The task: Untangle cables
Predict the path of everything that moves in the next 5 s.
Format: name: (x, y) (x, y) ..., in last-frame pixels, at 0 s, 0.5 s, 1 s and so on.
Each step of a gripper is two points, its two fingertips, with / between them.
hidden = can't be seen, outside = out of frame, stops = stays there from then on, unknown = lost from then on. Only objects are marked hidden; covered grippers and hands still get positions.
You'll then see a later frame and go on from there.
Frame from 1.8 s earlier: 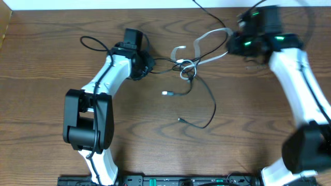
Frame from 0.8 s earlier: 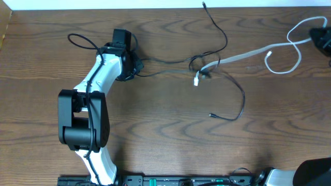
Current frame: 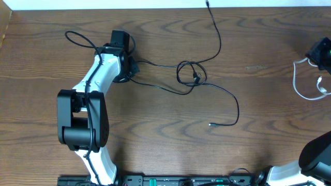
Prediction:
white cable: (311, 82) (308, 33) (315, 38) (322, 43) (325, 51) (325, 55) stops
long black cable: (178, 61) (190, 64) (191, 64) (191, 65) (191, 65) (191, 65) (185, 61) (176, 55) (175, 54) (172, 55) (167, 55)
short black cable: (209, 90) (211, 90) (211, 90) (211, 90) (211, 90) (211, 90) (203, 89) (190, 85) (185, 84) stops
robot's left gripper: (128, 75)/(129, 74) (150, 76)/(151, 76) (152, 76)/(153, 76) (153, 77)/(154, 76) (153, 77)/(154, 76) (153, 76)/(154, 76) (154, 65)/(155, 64) (148, 33)/(149, 33) (146, 27)/(147, 26) stops
robot's right gripper: (309, 50)/(309, 50) outside outside outside outside (328, 31)/outside (264, 29)/(281, 35) (226, 33)/(241, 33) (198, 45)/(208, 44) (172, 62)/(178, 61) (174, 71)/(178, 70)

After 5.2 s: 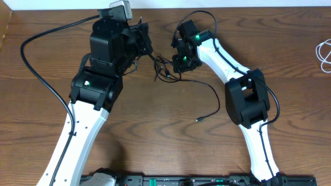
long black cable: (167, 55) (164, 53) (161, 36) (158, 54) (153, 57) (132, 55) (118, 65) (135, 61) (145, 59) stops
short black cable: (186, 84) (187, 84) (215, 65) (249, 69) (243, 69) (258, 66) (263, 69) (248, 74) hidden hidden (327, 103)
robot's left gripper: (145, 25)/(146, 25) (143, 21)/(144, 21) (132, 30)/(133, 30) (101, 35)/(102, 34) (86, 43)/(87, 43) (60, 53)/(61, 53) (54, 62)/(55, 62) (94, 53)/(95, 52) (121, 52)/(122, 52) stops
robot's right gripper: (175, 71)/(180, 70) (176, 73)/(176, 73) (225, 43)/(225, 43) (270, 44)/(270, 44) (260, 43)/(260, 43) (288, 48)/(288, 48) (292, 51)/(292, 51) (248, 48)/(248, 48) (297, 10)/(297, 10) outside outside

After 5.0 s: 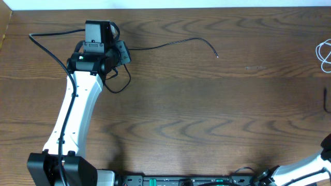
long black cable: (147, 58) (147, 58) (147, 58) (168, 56) (191, 53) (199, 58) (198, 61) (199, 60) (200, 60) (244, 43) (298, 21)
short black cable: (327, 103) (310, 114) (309, 119) stops
robot's left gripper: (121, 52)/(122, 52) (121, 52)/(122, 52) (122, 52)/(123, 52) (147, 48)/(148, 47) (176, 52)/(177, 52) (184, 78)/(194, 83) (172, 62)/(188, 67) (124, 49)/(142, 45) (120, 51)/(138, 46) stops
robot's right gripper: outside outside outside (318, 30)/outside (238, 13)/(252, 14) (221, 18)/(240, 20) (216, 20)/(235, 22) (180, 51)/(190, 50) (176, 69)/(176, 69) (199, 42)/(199, 42) outside

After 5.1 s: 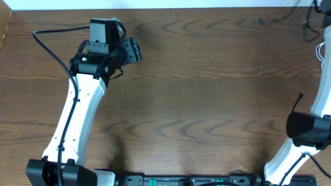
long black cable: (305, 19) (316, 48) (316, 54) (313, 58) (312, 62) (313, 71) stops
robot's right gripper: outside outside outside outside outside outside (273, 17)/(301, 20) (237, 31)/(267, 23) (244, 30)/(276, 26) (252, 57)/(286, 48) (247, 92)/(279, 84)

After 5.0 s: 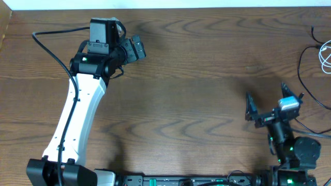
robot's left gripper: (117, 53)/(142, 45) (117, 53)/(142, 45) (117, 53)/(142, 45) (117, 53)/(142, 45) (115, 55)/(140, 48) (90, 62)/(119, 57) (95, 97)/(121, 95) (95, 105)/(123, 104) stops
robot's right gripper: (247, 92)/(279, 84) (243, 103)/(274, 96) (240, 107)/(269, 101) stops

